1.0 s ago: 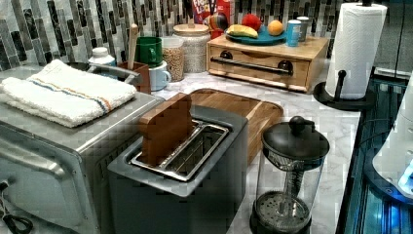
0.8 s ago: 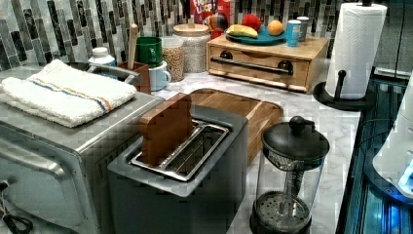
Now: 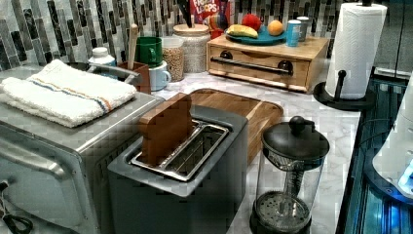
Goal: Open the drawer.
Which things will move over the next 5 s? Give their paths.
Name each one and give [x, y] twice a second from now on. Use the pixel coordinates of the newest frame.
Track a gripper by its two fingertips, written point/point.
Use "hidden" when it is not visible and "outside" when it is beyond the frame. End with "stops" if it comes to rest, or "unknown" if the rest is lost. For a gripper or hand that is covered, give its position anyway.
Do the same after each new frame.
black robot gripper: [190, 28]/[212, 18] [207, 36]/[229, 27] [223, 41]/[241, 33] [229, 42]/[244, 34] [234, 44]/[247, 35] [240, 46]/[250, 36] [243, 58]/[253, 47] [247, 73]/[256, 59] [247, 81]/[258, 67] [244, 81]/[258, 67] [239, 83]/[256, 69]

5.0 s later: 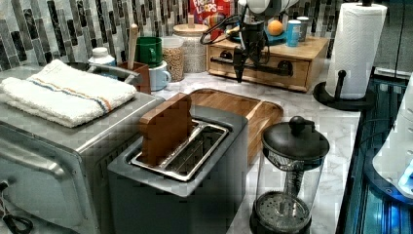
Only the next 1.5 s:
wooden drawer with black handle: [264, 62] [260, 65] [251, 73] [243, 80]
black robot gripper: [239, 83]/[256, 69] [226, 85]/[245, 71] [210, 95]/[229, 80] [197, 105]/[216, 88]

